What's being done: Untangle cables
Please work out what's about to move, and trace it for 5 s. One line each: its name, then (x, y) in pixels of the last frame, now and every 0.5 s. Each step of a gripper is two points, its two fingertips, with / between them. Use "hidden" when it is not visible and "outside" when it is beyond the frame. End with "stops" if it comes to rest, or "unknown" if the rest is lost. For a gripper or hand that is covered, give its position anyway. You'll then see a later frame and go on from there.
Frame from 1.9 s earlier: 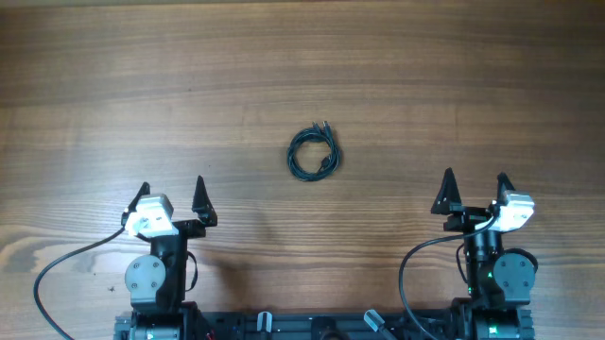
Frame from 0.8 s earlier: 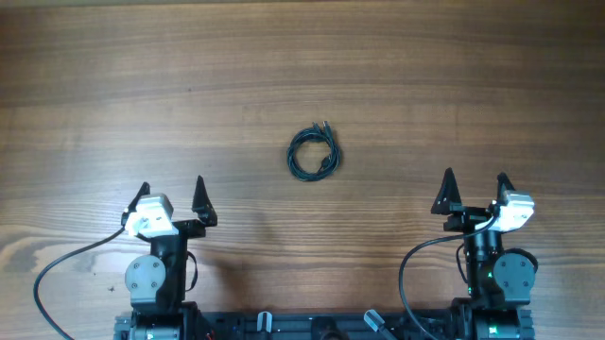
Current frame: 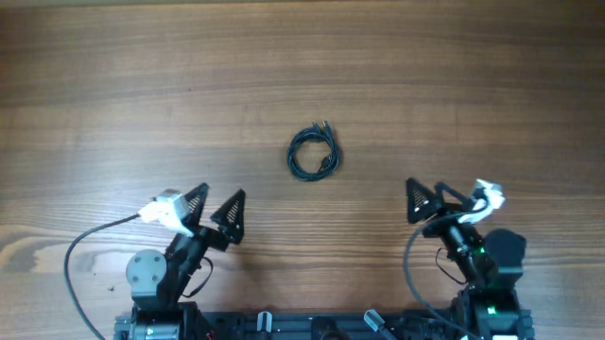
long black cable: (314, 153) (314, 153) (314, 153) (314, 153) (314, 153) (314, 153) (314, 153) (314, 153) (320, 157) (327, 162) (328, 163)
black USB cable: (314, 153) (314, 153) (314, 153) (314, 153) (314, 153) (314, 153) (314, 153) (314, 153) (320, 157) (327, 162) (328, 163)
thin black cable: (314, 153) (314, 153) (314, 153) (314, 153) (314, 153) (314, 153) (314, 153) (314, 153) (320, 157) (327, 162) (328, 163)
robot's left gripper: (209, 186)/(243, 193) (204, 167)/(242, 168) (195, 172)/(230, 159) (170, 171)/(208, 157) (186, 164)/(216, 159) (281, 153)/(304, 164) (309, 170)/(317, 185) (318, 180)/(318, 180) (317, 181)/(317, 181) (313, 163)/(313, 163) (237, 125)/(238, 125)
robot's right gripper: (407, 183)/(434, 186) (408, 165)/(448, 160) (348, 185)/(385, 165) (298, 144)/(334, 144) (339, 179)/(373, 169) (363, 133)/(422, 112) (366, 146)/(422, 124) (365, 147)/(422, 125) (358, 148)/(413, 126) (357, 148)/(411, 126) (390, 125)/(451, 126)

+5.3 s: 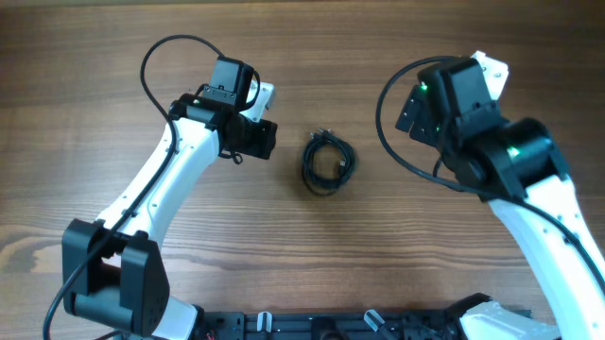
long black cable: (328, 163) (328, 163) (328, 163) (328, 163) (328, 163) (328, 163) (328, 163) (328, 163) (321, 167) (314, 171) (313, 173)
black USB cable: (328, 163) (328, 163) (328, 163) (328, 163) (328, 163) (328, 163) (328, 163) (328, 163) (321, 167) (314, 171) (313, 173)
thin black cable: (328, 163) (328, 163) (328, 163) (328, 163) (328, 163) (328, 163) (328, 163) (328, 163) (321, 167) (314, 171) (313, 173)
robot's left gripper: (252, 137)/(274, 143) (290, 178)/(305, 187) (285, 151)/(299, 156) (279, 149)/(295, 153) (274, 145)/(286, 148) (223, 129)/(230, 129) (224, 126)/(230, 127) (222, 128)/(231, 129) stops
robot's right gripper: (416, 104)/(472, 125) (351, 130)/(398, 123) (336, 152)/(377, 144) (362, 112)/(404, 120) (349, 138)/(388, 139) (298, 172)/(334, 154) (296, 163)/(333, 153) (308, 175)/(332, 170) (295, 177)/(315, 173) (294, 178)/(296, 177) (298, 182)/(298, 182)

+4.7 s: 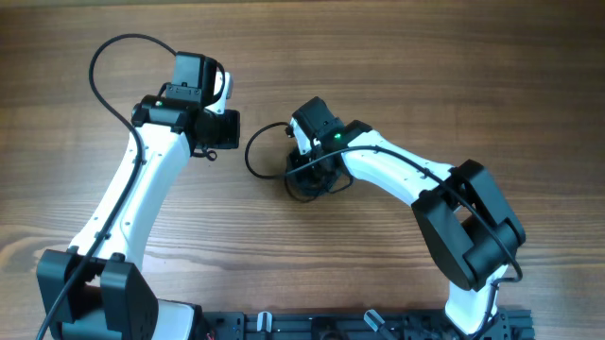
long black cable: (313, 172) (313, 174) (312, 179) (354, 163) (355, 151) (344, 148) (343, 148) (342, 150) (351, 152) (351, 139) (356, 156)
black USB cable: (313, 172) (313, 174) (312, 186) (354, 168) (354, 155) (343, 151) (342, 151) (342, 152) (350, 155) (349, 142) (356, 158)
thin black cable: (313, 172) (313, 174) (312, 184) (354, 166) (354, 153) (343, 149) (342, 149) (342, 151) (350, 154) (349, 141) (356, 156)
robot's left gripper: (222, 131)/(231, 132) (222, 132)/(230, 133) (222, 132)/(230, 133) (221, 133)/(230, 134) (221, 137)/(230, 138) (237, 144)/(244, 144) (269, 143)/(277, 144) (275, 144)/(284, 146) (275, 143)/(284, 145) (274, 148)/(283, 149) (274, 148)/(282, 150)
robot's right gripper: (295, 178)/(295, 178) (299, 183)/(299, 183) (324, 138)/(325, 138) (338, 131)/(351, 129) (352, 155)/(396, 154) (351, 133)/(388, 134) (355, 143)/(370, 143) (359, 141)/(361, 141) (367, 103)/(367, 103) (381, 96)/(382, 96) (370, 135)/(420, 136)

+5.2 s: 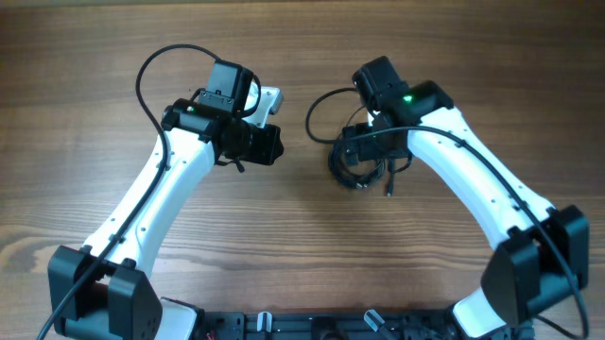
long black cable: (358, 161) (358, 161) (358, 161) (358, 161) (358, 161) (360, 133) (365, 79) (368, 88) (373, 100) (387, 131) (356, 137)
black USB cable: (358, 163) (358, 163) (358, 163) (358, 163) (358, 163) (360, 135) (365, 81) (367, 91) (369, 105) (379, 138) (354, 139)
thin black cable: (358, 161) (358, 161) (358, 161) (358, 161) (358, 161) (360, 133) (365, 81) (367, 91) (369, 105) (377, 138) (353, 139)
robot's left gripper: (274, 148)/(282, 150) (274, 148)/(283, 150) (274, 148)/(283, 150) (274, 148)/(283, 150) (274, 148)/(283, 150) (275, 148)/(283, 150) (316, 132)/(320, 135) (344, 124)/(343, 131) (343, 113)/(345, 118) (358, 121)/(361, 126) (354, 127)/(356, 131)
robot's right gripper: (353, 153)/(400, 146) (346, 151)/(369, 134) (368, 135)/(390, 123) (362, 137)/(382, 127) (368, 146)/(374, 144) (375, 140)/(375, 140) (392, 68)/(393, 68) (381, 81)/(382, 81) (380, 104)/(380, 104) (445, 108)/(445, 108) (353, 123)/(353, 122)

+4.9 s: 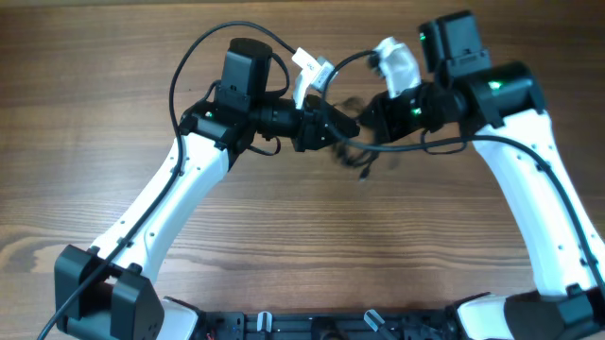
long black cable: (357, 137) (346, 138) (344, 155) (341, 168) (341, 168) (341, 168) (341, 168) (341, 168) (341, 160) (342, 122) (336, 153)
black USB cable: (355, 140) (344, 141) (342, 157) (339, 170) (339, 170) (339, 170) (339, 170) (339, 170) (339, 162) (340, 124) (333, 169)
thin black cable: (355, 140) (343, 141) (341, 156) (339, 168) (339, 168) (339, 168) (339, 168) (339, 168) (339, 161) (340, 123) (333, 169)
robot's left gripper: (355, 127)/(358, 131) (352, 126)/(354, 130) (350, 128)/(352, 131) (280, 103)/(283, 104) (263, 116)/(267, 116) (263, 117)/(267, 117) (263, 116)/(267, 117) (263, 119)/(267, 119) (263, 121)/(267, 121) (263, 129)/(266, 128) (316, 147)/(321, 151)
robot's right gripper: (357, 122)/(357, 122) (354, 123)/(363, 116) (371, 139)/(418, 121) (356, 164)/(396, 149) (347, 177)/(370, 168) (354, 172)/(383, 167) (348, 162)/(380, 154) (333, 159)/(366, 147) (350, 162)/(351, 162) (355, 133)/(355, 133) (356, 111)/(356, 111)

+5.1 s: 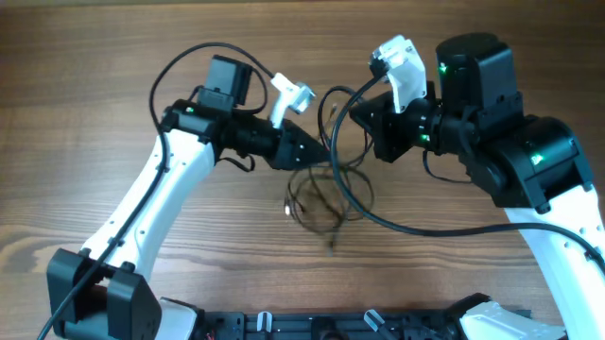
long black cable: (334, 168) (340, 113) (340, 181) (340, 181) (340, 181) (340, 181) (340, 181) (340, 181) (329, 172) (364, 115) (515, 184)
black USB cable: (330, 189) (336, 142) (326, 189) (326, 189) (326, 189) (326, 189) (326, 189) (326, 189) (324, 189) (318, 166) (315, 166)
thin black cable: (330, 189) (337, 146) (330, 170) (330, 170) (330, 170) (330, 170) (330, 170) (330, 170) (330, 168) (326, 162) (326, 161)
robot's left gripper: (324, 150)/(329, 155) (322, 157)/(328, 161) (322, 157)/(327, 161) (303, 144)/(305, 145) (178, 119)/(182, 118) (164, 129)/(167, 127) (168, 131)/(171, 129) stops
robot's right gripper: (352, 112)/(353, 112) (363, 20)/(364, 19) (371, 106)/(429, 94) (362, 150)/(412, 141) (327, 199)/(360, 173) (288, 220)/(313, 183) (273, 209)/(300, 179) (276, 197)/(288, 185) (271, 158)/(271, 157) (449, 37)/(450, 36) outside

